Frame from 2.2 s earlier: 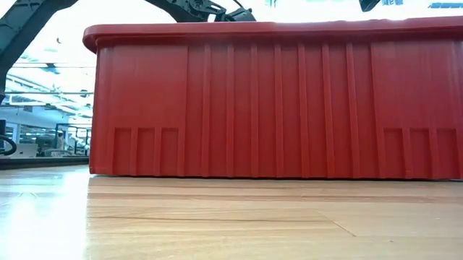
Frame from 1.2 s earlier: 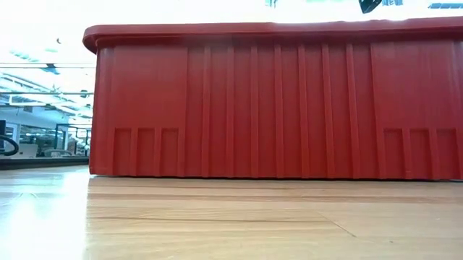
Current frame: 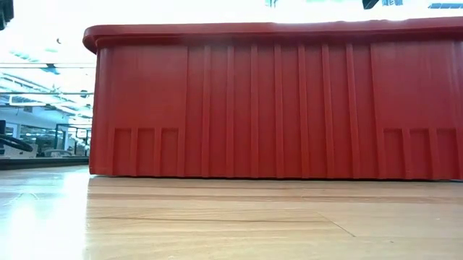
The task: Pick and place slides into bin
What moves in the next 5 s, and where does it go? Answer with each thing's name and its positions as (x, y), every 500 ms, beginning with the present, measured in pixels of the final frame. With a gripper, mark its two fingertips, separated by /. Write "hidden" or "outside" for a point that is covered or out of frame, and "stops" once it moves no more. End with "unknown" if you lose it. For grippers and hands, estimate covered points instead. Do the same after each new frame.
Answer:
black slide sandal: hidden hidden hidden hidden hidden (29, 79) (97, 57) (165, 35) hidden hidden hidden
robot's left gripper: outside outside outside outside outside outside outside outside (195, 75)/(195, 75) (209, 108)/(209, 108) (215, 110)/(215, 110)

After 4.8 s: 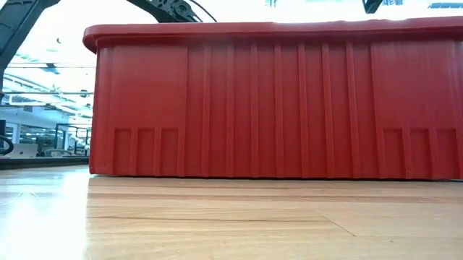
robot's left gripper: (211, 111)/(212, 110) (223, 106)/(223, 106) (209, 115)/(209, 115) (208, 114)/(214, 106) (204, 78)/(208, 70) (186, 1)/(186, 1) outside outside outside outside outside

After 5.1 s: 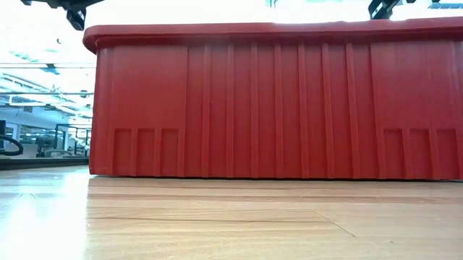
robot's right gripper: outside outside outside outside (354, 20)/(354, 20) (362, 94)/(362, 94) (348, 42)/(348, 42) (348, 39)/(348, 39) (352, 8)/(352, 8) (354, 1)/(354, 1) outside

